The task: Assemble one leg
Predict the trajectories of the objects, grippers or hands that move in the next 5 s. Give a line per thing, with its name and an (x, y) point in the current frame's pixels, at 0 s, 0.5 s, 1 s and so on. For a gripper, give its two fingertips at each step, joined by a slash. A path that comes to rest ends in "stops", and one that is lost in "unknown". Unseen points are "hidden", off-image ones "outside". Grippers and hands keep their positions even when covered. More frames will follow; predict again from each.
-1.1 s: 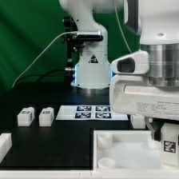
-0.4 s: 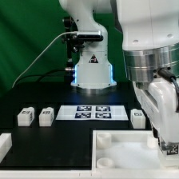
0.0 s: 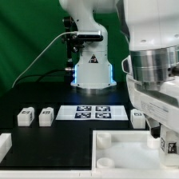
gripper: (159, 138)/outside (161, 139)/outside (154, 145)/outside (163, 144)/outside (160, 141)/(174, 147) (160, 139)/(165, 147) (157, 134)/(169, 153) (158, 137)/outside (151, 144)/outside (162, 143)/outside (167, 141)/(177, 148)

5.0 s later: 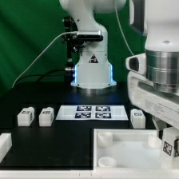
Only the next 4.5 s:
gripper: (167, 141)/(177, 148) (169, 137)/(170, 147) (168, 133)/(170, 152) (167, 132)/outside (156, 139)/outside (159, 144)/outside (164, 143)/(177, 148) (172, 141)/(171, 150) (173, 138)/(168, 154) outside

